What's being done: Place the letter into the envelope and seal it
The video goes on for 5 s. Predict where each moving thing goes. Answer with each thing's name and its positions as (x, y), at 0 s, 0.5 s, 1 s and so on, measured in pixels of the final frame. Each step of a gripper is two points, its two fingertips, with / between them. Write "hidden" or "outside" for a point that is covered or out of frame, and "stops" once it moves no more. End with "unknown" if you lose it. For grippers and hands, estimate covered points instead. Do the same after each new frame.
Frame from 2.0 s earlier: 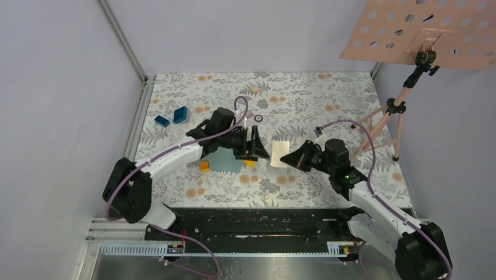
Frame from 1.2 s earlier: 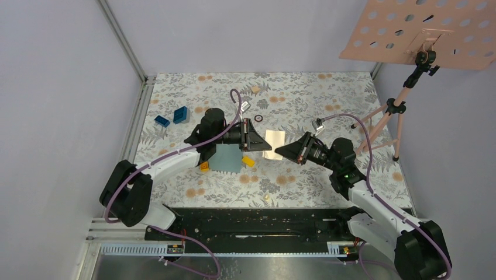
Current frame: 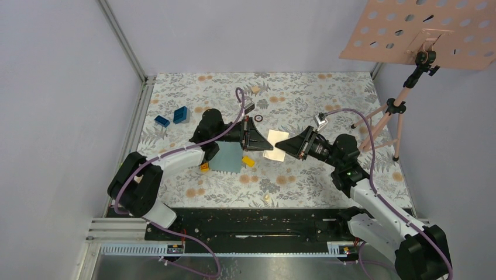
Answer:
cream folded letter: (276, 145) (275, 146) (273, 148) (271, 152) (252, 150) (217, 142) (212, 138) (216, 140) (219, 142) (222, 143) (224, 144)
yellow rectangular block: (249, 161) (249, 161) (249, 161) (249, 161) (249, 161) (249, 161) (249, 161) (250, 162) hidden hidden (265, 149)
robot's left gripper: (274, 148)/(274, 148) (273, 149)/(273, 149) (270, 152)/(271, 152) (269, 155)/(269, 155) (256, 149)/(256, 149) (213, 146)/(214, 146) (211, 140)/(212, 140) (215, 142)/(215, 142) (217, 144)/(218, 144) (220, 145)/(220, 145) (223, 147)/(223, 147)
robot's right gripper: (276, 144)/(276, 144) (278, 140)/(278, 140) (277, 137)/(277, 137) (277, 137)/(277, 138) (279, 139)/(282, 145) (282, 155)/(291, 161) (257, 151)/(264, 153) (234, 159)/(239, 160) (252, 164)/(255, 165) (267, 158)/(271, 159) (253, 147)/(259, 150)

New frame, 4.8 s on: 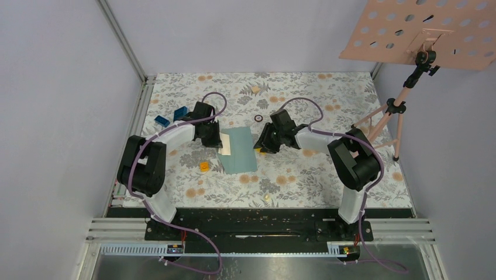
cream folded letter: (224, 144) (225, 145) (226, 146) (227, 148) (226, 151) (226, 154) (228, 154) (225, 144) (224, 147) stops
yellow rectangular block: (263, 149) (269, 148) (275, 146) (276, 145) hidden hidden hidden hidden hidden hidden hidden
robot's left gripper: (222, 146)/(222, 146) (223, 148)/(223, 148) (224, 149)/(224, 148) (227, 150)/(227, 150) (224, 153)/(225, 152) (223, 155)/(223, 155) (225, 156)/(226, 156) (223, 147)/(224, 147) (221, 149)/(222, 149) (224, 152)/(224, 152) (223, 154)/(223, 154)
robot's right gripper: (255, 147)/(260, 150) (254, 144)/(260, 147) (257, 142)/(265, 146) (248, 150)/(256, 154) (247, 151)/(255, 156) stops

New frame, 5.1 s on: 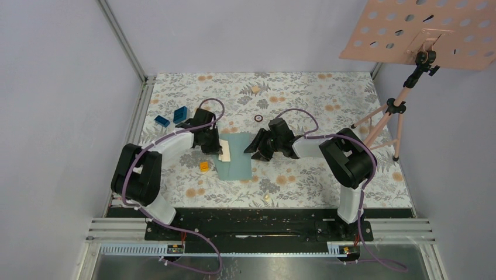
robot's left gripper: (222, 153)/(222, 153) (219, 153)/(220, 153) (221, 158)/(222, 158) (225, 160)/(225, 160) (231, 160)/(232, 160) (225, 158)/(237, 155) (221, 155)/(229, 153) (225, 159)/(232, 157) (231, 158)/(238, 155) (217, 144)/(226, 141) (204, 150)/(214, 146)
robot's right gripper: (245, 152)/(252, 157) (245, 152)/(251, 157) (245, 152)/(251, 157) (244, 152)/(251, 157) (244, 152)/(251, 157) (241, 154)/(248, 159) (241, 154)/(248, 159) (241, 154)/(248, 160) (241, 154)/(248, 160) (250, 159)/(257, 163) (261, 161)/(261, 161)

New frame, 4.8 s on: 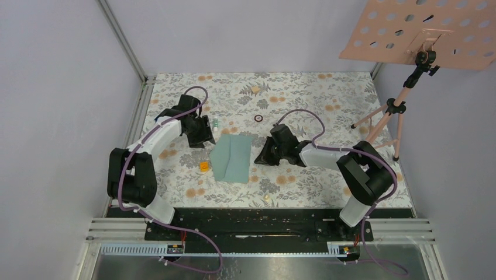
green and white glue stick: (215, 125) (215, 125) (217, 123) (228, 114) (238, 104) (254, 112) (261, 117) (261, 118) stops
white glue stick cap: (215, 131) (215, 131) (217, 129) (228, 122) (239, 114) (254, 123) (260, 127) stops
robot's left gripper: (205, 147)/(215, 143) (202, 133)/(216, 128) (207, 126)/(218, 123) (221, 127)/(223, 127) (239, 106)/(241, 105) (262, 120)/(263, 120) (263, 119)/(264, 119) (263, 120)/(263, 119) (263, 122)/(263, 121) (261, 121)/(264, 120) (266, 118)/(267, 117)
robot's right gripper: (256, 161)/(256, 161) (282, 170)/(282, 170) (292, 171)/(292, 171) (292, 171)/(292, 172) (278, 163)/(289, 165) (251, 142)/(257, 142) (249, 133)/(250, 133) stops

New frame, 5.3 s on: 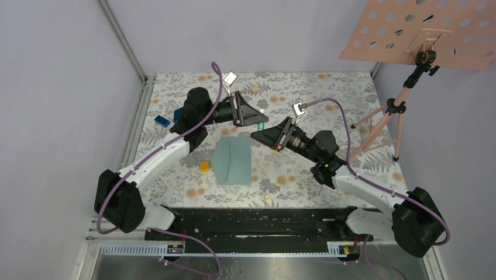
green and white glue stick: (261, 121) (261, 122) (261, 125) (260, 128) (248, 107) (239, 96) (239, 105) (238, 115) (237, 121) stops
white glue stick cap: (260, 131) (261, 133) (262, 136) (262, 138) (260, 152) (259, 161) hidden hidden hidden hidden (319, 158)
robot's left gripper: (267, 118)/(268, 118) (267, 119)/(268, 118) (267, 117)/(268, 117) (264, 123)/(266, 122) (261, 126)/(263, 124) (243, 88)/(244, 86) (239, 102)/(241, 100) (237, 114)/(239, 112) (238, 117)/(240, 115) stops
robot's right gripper: (251, 133)/(252, 134) (256, 135)/(257, 135) (254, 132)/(254, 132) (257, 139)/(257, 140) (258, 144)/(258, 145) (258, 169)/(259, 169) (287, 149)/(291, 150) (309, 156)/(314, 156) (312, 160)/(316, 160) (317, 161)/(321, 161) (314, 159)/(325, 159)

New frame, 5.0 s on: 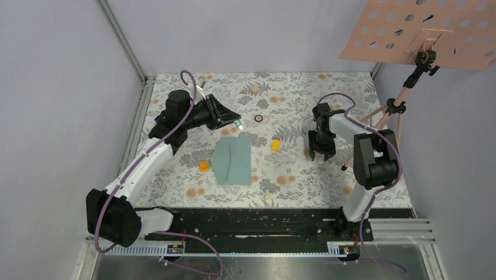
green and white glue stick: (237, 122) (238, 123) (243, 128) (250, 136) (255, 140) (256, 139) (267, 144) (276, 150) stops
robot's left gripper: (238, 118)/(240, 116) (238, 118)/(240, 116) (244, 123)/(246, 121) (255, 137)/(256, 136) (260, 137)/(262, 136) (262, 136)/(263, 135) (258, 137)/(266, 134) (253, 139)/(262, 138) (236, 131)/(248, 138) stops
robot's right gripper: (313, 160)/(325, 160) (315, 153)/(328, 153) (298, 149)/(310, 151) (270, 140)/(277, 143) (253, 144)/(260, 144) (254, 144)/(255, 144) (262, 150)/(264, 149) (279, 163)/(282, 162) stops

